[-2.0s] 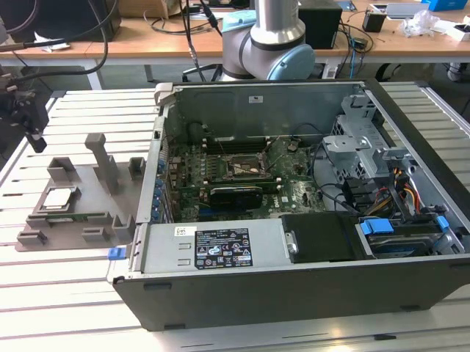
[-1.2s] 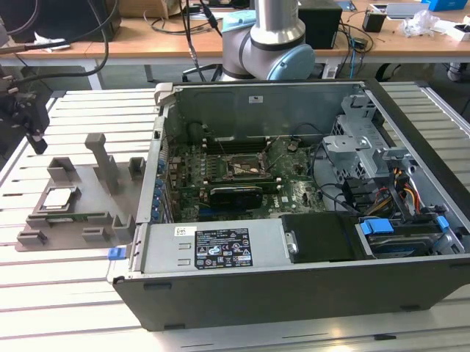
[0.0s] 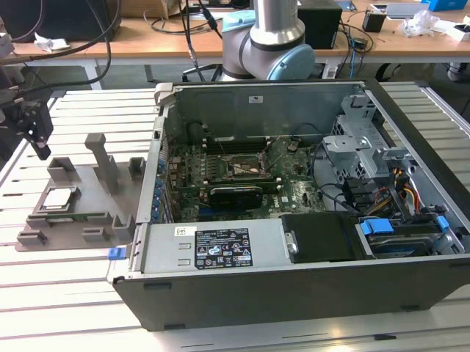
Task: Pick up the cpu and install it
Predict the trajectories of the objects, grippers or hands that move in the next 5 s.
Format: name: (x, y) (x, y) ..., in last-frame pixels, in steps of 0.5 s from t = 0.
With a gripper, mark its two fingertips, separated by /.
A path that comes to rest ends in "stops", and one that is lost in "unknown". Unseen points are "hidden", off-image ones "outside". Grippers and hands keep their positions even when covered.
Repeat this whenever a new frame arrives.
gripper: (47, 155)/(13, 156) (47, 156)/(13, 156) (48, 157)/(14, 158) (49, 158)/(15, 159) (50, 159)/(16, 160) (50, 160)/(16, 161) (51, 161)/(17, 161) (51, 161)/(18, 162) (52, 162)/(18, 163) stops

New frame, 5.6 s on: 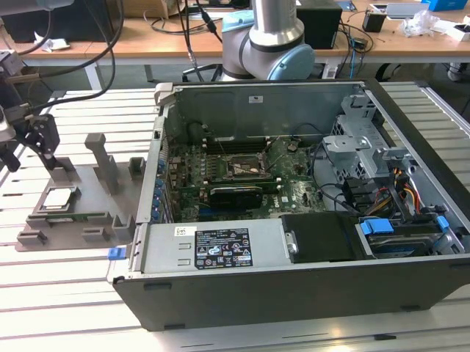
gripper: (53, 165)/(20, 166) (54, 166)/(21, 167) (54, 167)/(22, 167) (55, 167)/(22, 168) (55, 168)/(23, 169) (57, 170)/(25, 171) (60, 174)/(28, 174) (62, 178)/(30, 179) (64, 184)/(33, 185) (67, 187)/(35, 189) (69, 191)/(38, 193)

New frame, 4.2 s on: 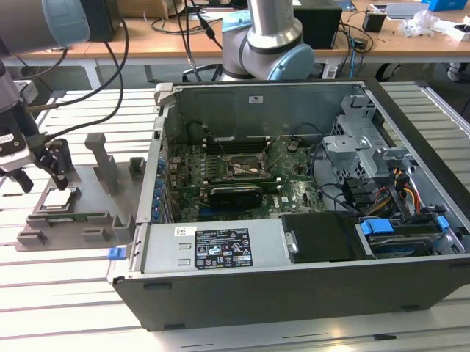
gripper: (65, 186)/(34, 187) (67, 188)/(36, 190) (70, 192)/(39, 194) (72, 193)/(41, 195) (73, 195)/(44, 197) (74, 196)/(45, 198) (75, 196)/(45, 198) (75, 197)/(46, 199) (76, 197)/(46, 199) stops

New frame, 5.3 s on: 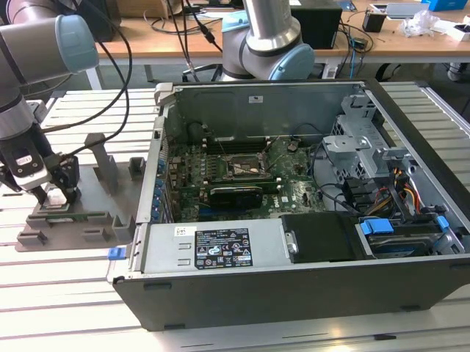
silver square CPU: (57, 197) (53, 191) (47, 183) (42, 177) (38, 171) (35, 165) (31, 160) (28, 156) (24, 152) (21, 147) (18, 142)
gripper: (73, 197)/(49, 199) (68, 190)/(44, 192) (64, 183)/(39, 185) (59, 176)/(34, 177) (55, 169)/(29, 171) (53, 166)/(26, 167) (50, 161)/(22, 162) (47, 156)/(19, 158) (44, 151)/(16, 153) (41, 147)/(13, 148) (38, 142)/(9, 144)

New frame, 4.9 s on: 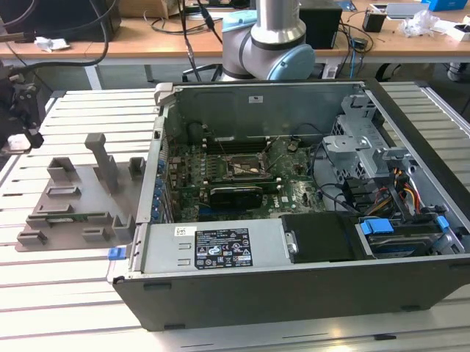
silver square CPU: (18, 143) (15, 139) (13, 135) (9, 131) (6, 127) (2, 122) (0, 116) (0, 108) (0, 100) (1, 96) (4, 96)
gripper: (39, 143)/(10, 144) (36, 139)/(7, 140) (34, 135)/(4, 136) (32, 131)/(1, 133) (30, 128)/outside (26, 122)/outside (22, 115)/outside (16, 106)/outside (12, 100)/outside (14, 96)/outside (26, 96)/outside

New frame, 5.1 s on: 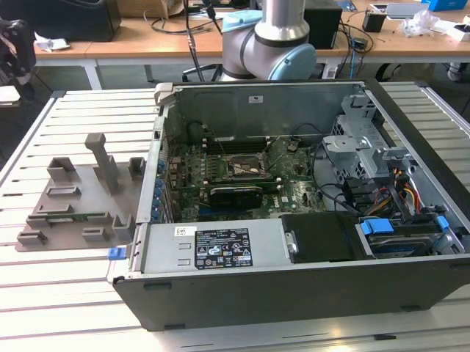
silver square CPU: (5, 95) (22, 95) (38, 94) (54, 94) (69, 93) (84, 93) (98, 93) (111, 92) (122, 92) (134, 92) (146, 91)
gripper: (30, 96)/outside (49, 96)/(16, 97) (63, 95)/(30, 97) (78, 95)/(46, 96) (94, 95)/(62, 96) (109, 95)/(77, 96) (121, 95)/(90, 96) (134, 95)/(102, 96) (144, 95)/(112, 95) (157, 95)/(126, 95) (169, 95)/(138, 95)

